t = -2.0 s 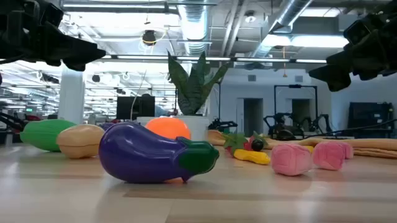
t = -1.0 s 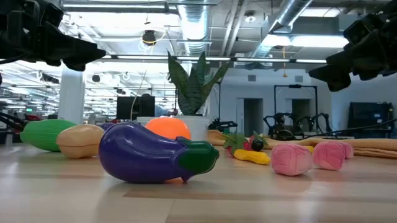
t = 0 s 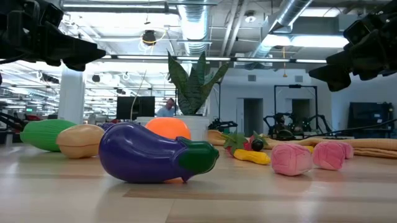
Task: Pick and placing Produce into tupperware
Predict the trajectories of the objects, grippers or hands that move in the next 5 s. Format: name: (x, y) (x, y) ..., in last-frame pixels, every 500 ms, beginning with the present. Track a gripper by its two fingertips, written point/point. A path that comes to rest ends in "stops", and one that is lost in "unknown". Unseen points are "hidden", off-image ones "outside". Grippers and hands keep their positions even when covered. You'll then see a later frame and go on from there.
pink plush toy: (343, 151) (343, 151) (343, 151) (343, 151) (343, 151) (343, 151) (343, 151) (343, 151) (343, 151) (342, 151) (331, 140)
robot's right gripper: (326, 62)/(310, 74) (326, 62)/(310, 74) (326, 62)/(310, 74) (317, 31)/(304, 46) (330, 52)/(314, 73) (337, 94)/(323, 110) (324, 62)/(304, 77) (342, 123)/(325, 130) (352, 153)/(336, 154) (345, 156)/(334, 156) (342, 156)/(336, 156)

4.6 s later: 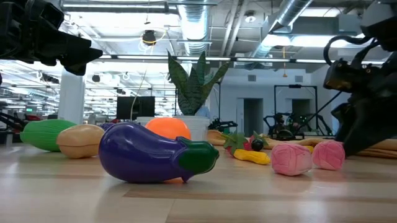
pink plush toy: (342, 151) (329, 137) (316, 124) (297, 111) (255, 105) (213, 98) (184, 109) (193, 141) stops
robot's left gripper: (102, 54)/(91, 47) (102, 55)/(91, 47) (102, 55)/(91, 47) (102, 55)/(91, 47) (102, 55)/(91, 47) (102, 55)/(91, 47) (102, 55)/(91, 48) (102, 60)/(92, 54) (114, 78)/(113, 74) (107, 78)/(98, 71) (76, 95)/(57, 86)
robot's right gripper: (344, 156)/(334, 156) (342, 155)/(336, 155) (332, 144)/(326, 145) (291, 100)/(286, 103) (236, 73)/(234, 75) (186, 91)/(186, 91) (177, 94)/(178, 95) (182, 84)/(181, 87) (239, 26)/(229, 33) (319, 50)/(306, 57) (321, 28)/(310, 34)

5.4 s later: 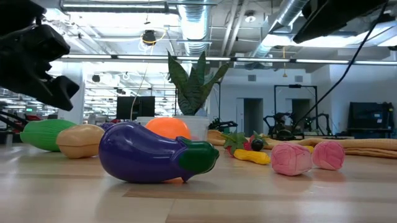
green toy cucumber: (52, 135) (52, 135) (52, 135) (52, 135) (52, 135) (50, 135) (49, 135) (51, 135) (53, 135) (71, 116) (81, 109)
robot's left gripper: (70, 109)/(50, 101) (67, 124)/(37, 113) (70, 138)/(40, 131) (74, 140)/(45, 132) (75, 140)/(46, 134) (71, 140)/(39, 137) (71, 143)/(41, 141) (71, 143)/(43, 142) (68, 143)/(47, 142) (81, 125)/(61, 122) (91, 115)/(72, 111)
robot's right gripper: (303, 39)/(295, 44) (293, 64)/(286, 65) (300, 52)/(291, 56) (304, 46)/(295, 50) stops

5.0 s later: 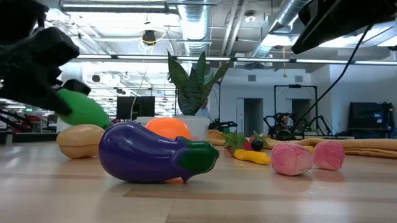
green toy cucumber: (81, 109) (102, 79) (118, 60) (125, 52) (138, 55) (156, 65) (166, 80) (175, 94) (183, 111) (183, 131) (183, 131)
robot's left gripper: (91, 115)/(72, 111) (113, 82)/(99, 79) (129, 64)/(119, 61) (134, 60)/(125, 57) (136, 54)/(129, 50) (162, 70)/(160, 68) (183, 97)/(184, 98) (181, 109)/(184, 110) (182, 107)/(185, 109) (183, 99)/(185, 101) (148, 61)/(131, 52)
robot's right gripper: (304, 46)/(295, 50) (305, 46)/(295, 51) (304, 47)/(295, 51) (300, 48)/(291, 52) (295, 51)/(287, 54) (296, 51)/(287, 53) (297, 52)/(289, 54) (297, 52)/(289, 54) (297, 51)/(289, 54) (300, 73)/(292, 74) (314, 104)/(308, 102)

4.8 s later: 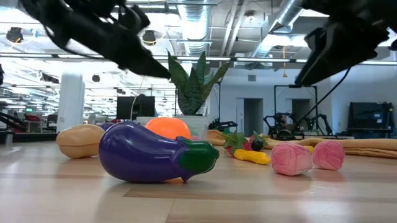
yellow toy squash: (296, 152) (296, 152) (296, 152) (296, 152) (296, 152) (296, 152) (296, 152) (293, 152) (283, 143) (265, 117) (239, 98)
robot's left gripper: (170, 73)/(166, 70) (106, 44)/(65, 22) (78, 41)/(25, 13) (70, 46)/(19, 21) (68, 43)/(17, 19) (71, 44)/(23, 21) (72, 48)/(28, 28) (73, 48)/(28, 28) (72, 51)/(28, 32) (70, 54)/(27, 36) (67, 85)/(27, 75)
robot's right gripper: (305, 86)/(299, 85) (315, 129)/(310, 125) (300, 140)/(294, 139) (298, 142)/(291, 142) (295, 159)/(288, 158) (292, 160)/(288, 159) (292, 160)/(289, 159) (285, 155)/(282, 154) (275, 145)/(272, 145) (266, 123)/(263, 122) (221, 76)/(219, 76)

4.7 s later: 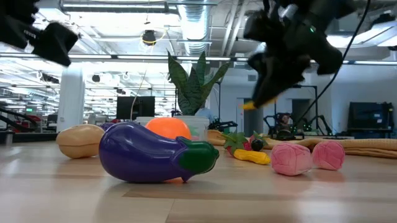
yellow toy squash: (258, 103) (225, 95) (193, 86) (189, 93) (184, 100) hidden hidden hidden hidden hidden hidden
robot's left gripper: (68, 65)/(25, 50) (75, 86)/(41, 79) (90, 84)/(72, 86) (90, 87)/(74, 90) (89, 87)/(74, 91) (89, 88)/(74, 91) (89, 90)/(77, 97) (92, 90)/(90, 97) (113, 84)/(123, 75) (102, 107)/(119, 99) (104, 132)/(122, 127)
robot's right gripper: (253, 104)/(250, 103) (207, 65)/(206, 65) (186, 86)/(186, 86) (177, 95)/(178, 95) (178, 99)/(178, 99) (177, 98)/(179, 99) (175, 89)/(174, 88) (210, 17)/(203, 20) (245, 29)/(237, 33) (253, 30)/(247, 33) (262, 16)/(254, 19)

